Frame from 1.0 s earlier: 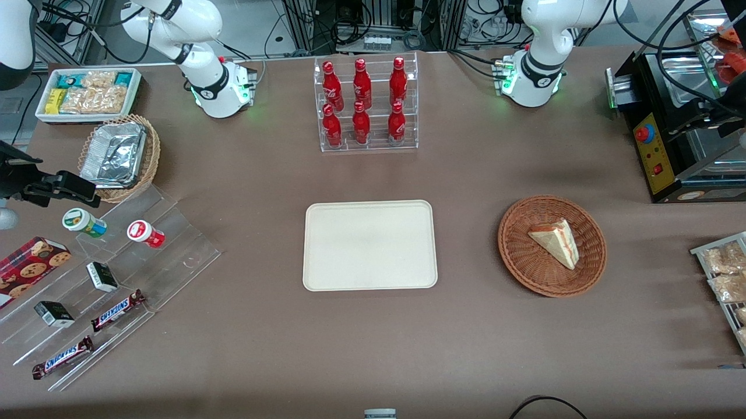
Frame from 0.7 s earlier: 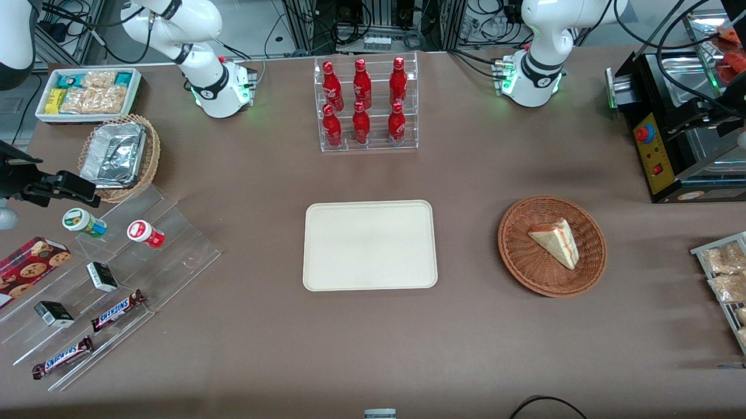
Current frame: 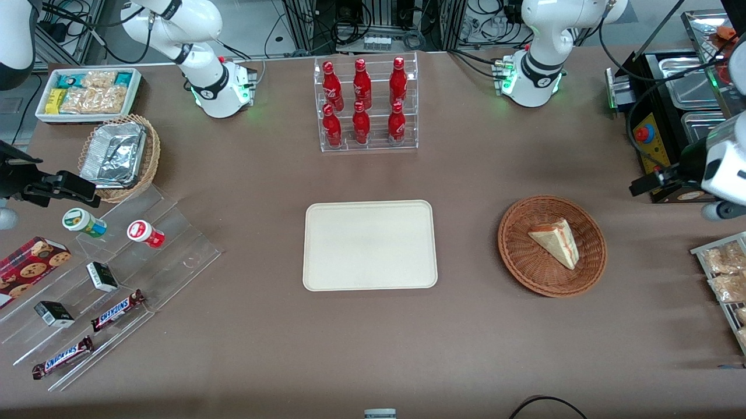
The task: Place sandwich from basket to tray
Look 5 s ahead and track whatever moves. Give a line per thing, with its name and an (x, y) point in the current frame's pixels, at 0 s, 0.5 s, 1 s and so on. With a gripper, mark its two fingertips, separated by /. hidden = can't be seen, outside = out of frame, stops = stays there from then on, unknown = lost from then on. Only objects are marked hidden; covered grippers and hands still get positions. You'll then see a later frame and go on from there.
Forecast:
triangular sandwich: (557, 242) (557, 242) (557, 242) (557, 242) (557, 242) (557, 242) (561, 242) (564, 235) (498, 231) (426, 237) (407, 241)
gripper: (633, 192)/(673, 178) (604, 225)/(633, 204) (578, 243)/(604, 221) (561, 244)/(584, 222) (554, 242)/(575, 221) (547, 241)/(563, 225) (554, 237)/(558, 233) (565, 223)/(569, 220) (494, 213)/(500, 211) (416, 215)/(421, 215) (380, 220)/(385, 220)

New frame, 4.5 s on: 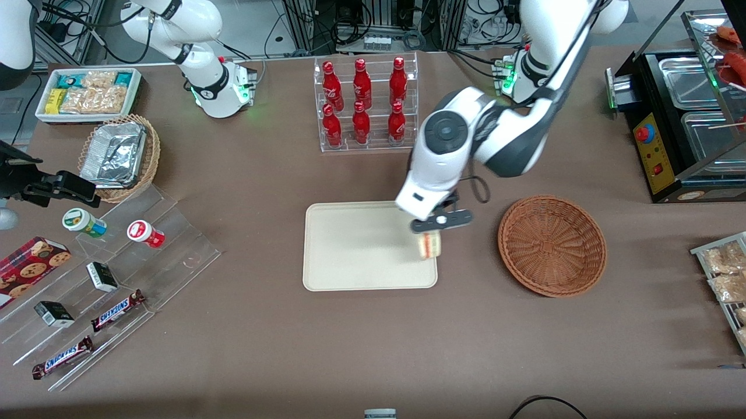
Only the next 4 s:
triangular sandwich: (428, 236) (408, 241) (389, 245) (374, 248) stops
gripper: (421, 214)/(426, 213) (381, 219)/(386, 219) (370, 223)/(375, 223) (368, 234)/(379, 233) (361, 235)/(394, 232) (409, 231)/(447, 218) (501, 226)/(539, 206) (576, 200)/(618, 185) (621, 173)/(666, 162)

